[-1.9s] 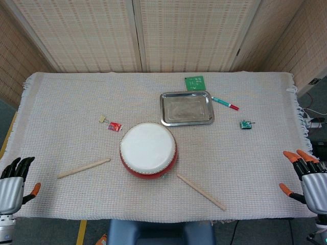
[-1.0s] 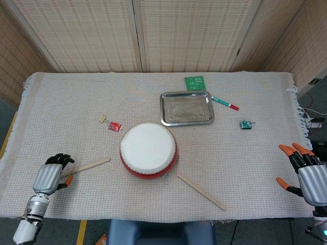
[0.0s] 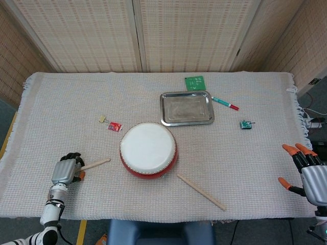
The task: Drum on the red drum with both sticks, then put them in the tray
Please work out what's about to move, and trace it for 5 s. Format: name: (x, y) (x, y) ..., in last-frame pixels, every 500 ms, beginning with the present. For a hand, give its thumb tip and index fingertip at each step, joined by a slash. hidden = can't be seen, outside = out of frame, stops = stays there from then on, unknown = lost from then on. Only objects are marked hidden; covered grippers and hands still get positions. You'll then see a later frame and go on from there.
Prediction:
wooden drumstick: (84, 168) (83, 168) (77, 163) (69, 160) (67, 161) (70, 166) (68, 170) (68, 172) (73, 170) (73, 167) (67, 165)
left robot hand: (84, 172)/(84, 165) (84, 171)/(83, 165) (78, 165)/(78, 159) (69, 157)/(69, 152) (70, 158)/(73, 156) (79, 165)/(82, 165) (85, 169)/(84, 168) (90, 170)/(86, 169) (94, 169)/(87, 171) (89, 165)/(83, 171) (78, 163)/(72, 169)

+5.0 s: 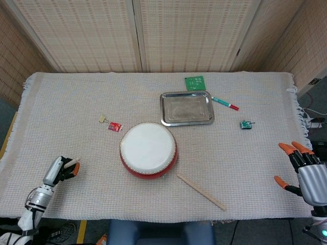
wooden drumstick: (201, 192) (201, 192) (201, 192) (202, 190) (203, 182) (203, 181) (203, 180) (207, 168) (213, 150) (216, 148) (213, 148)
left robot hand: (78, 163)/(72, 169) (68, 158)/(63, 166) (69, 159)/(65, 168) (70, 160)/(65, 169) (70, 160)/(65, 169) (68, 159)/(64, 169) (67, 159)/(63, 168) (65, 159)/(61, 168) stops
right robot hand: (275, 177)/(279, 144) (243, 189)/(241, 159) (208, 200)/(201, 175) (206, 199)/(199, 177) (207, 187)/(201, 174) (197, 184)/(192, 173) (194, 184)/(192, 177) (199, 170)/(199, 165) (213, 149)/(213, 146) (220, 142)/(216, 143) (203, 145)/(200, 144)

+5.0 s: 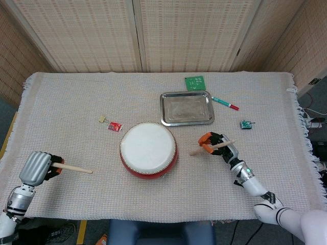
wooden drumstick: (64, 166) (63, 166) (61, 167) (60, 167) (59, 167) (60, 167) (65, 166) (81, 159) (101, 151) (110, 145) (118, 145)
wooden drumstick: (213, 148) (209, 146) (206, 146) (200, 146) (195, 144) (195, 149) (200, 149) (201, 132) (191, 124) (184, 126) (179, 123)
left robot hand: (63, 160)/(58, 169) (61, 160)/(57, 169) (60, 160)/(55, 169) (59, 161)/(54, 170) (59, 161)/(54, 170) (60, 161)/(55, 170) (65, 159)/(60, 168) (79, 152)/(74, 161) (97, 143)/(92, 151) (105, 137)/(101, 145) (112, 137)/(107, 146)
right robot hand: (203, 145)/(200, 144) (191, 151)/(193, 148) (185, 154)/(192, 151) (180, 156)/(193, 155) (182, 153)/(194, 156) (187, 151)/(197, 156) (195, 152)/(203, 154) (196, 133)/(203, 139) (188, 125)/(195, 131) (181, 128)/(188, 133) (176, 125)/(183, 130)

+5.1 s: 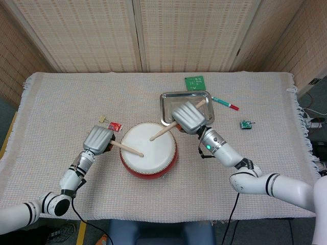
wooden drumstick: (120, 145) (115, 138) (115, 138) (116, 141) (112, 136) (113, 136) (107, 134) (98, 134) (94, 136) (91, 137) (91, 137)
wooden drumstick: (178, 120) (176, 128) (177, 124) (175, 121) (176, 127) (176, 125) (180, 121) (192, 111) (199, 109) (189, 111) (184, 115)
left robot hand: (113, 138)/(109, 146) (108, 131)/(104, 140) (109, 131)/(104, 140) (110, 134)/(106, 142) (106, 129)/(102, 138) (107, 129)/(103, 139) (101, 127)/(97, 137) (92, 128)/(88, 138) (89, 130)/(84, 140) (86, 131)/(82, 140) (86, 131)/(81, 140)
right robot hand: (175, 123)/(182, 129) (173, 130)/(180, 135) (174, 126)/(181, 132) (173, 124)/(180, 129) (173, 130)/(180, 135) (173, 127)/(180, 133) (177, 123)/(184, 128) (190, 113)/(196, 119) (197, 112)/(201, 114) (188, 120)/(189, 113) (188, 121)/(183, 100)

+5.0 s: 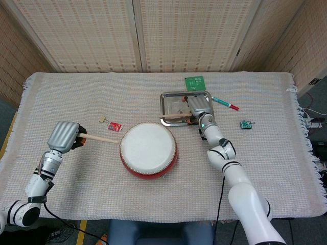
wooden drumstick: (91, 137) (103, 139) (122, 143) (130, 141) (135, 139) (134, 136) (135, 136) stops
left robot hand: (86, 131)/(81, 140) (97, 132)/(92, 141) (115, 135)/(110, 144) (122, 135)/(118, 143) (130, 133)/(125, 142) (133, 132)/(129, 140) (136, 133)/(131, 141) (137, 133)/(133, 141) (138, 133)/(133, 141) (138, 134)/(138, 119) (139, 139)/(144, 108)
right robot hand: (188, 121)/(183, 100) (185, 113)/(178, 91) (180, 135)/(171, 112) (170, 154)/(161, 130) (155, 157)/(148, 133) (146, 153)/(143, 138) (143, 146)/(143, 140) (143, 143)/(144, 137) stops

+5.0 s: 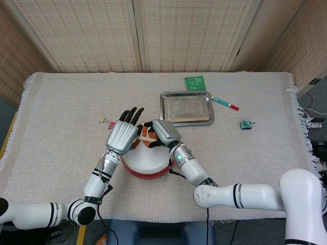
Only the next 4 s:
wooden drumstick: (136, 137) (145, 131) (172, 122) (190, 115) (193, 116) (191, 115) (194, 107) (195, 105) (194, 113)
left robot hand: (139, 139)/(144, 108) (130, 137)/(137, 108) (118, 135)/(123, 106) (107, 135)/(111, 106) (101, 134)/(103, 105) (98, 133)/(99, 104) (95, 132)/(96, 103) (87, 133)/(86, 103) (71, 136)/(67, 107)
right robot hand: (144, 141)/(144, 136) (155, 136)/(155, 131) (178, 127)/(179, 121) (194, 119)/(195, 113) (195, 119)/(195, 113) (192, 119)/(191, 106) (192, 117)/(190, 94) (201, 116)/(198, 90) (220, 127)/(215, 97)

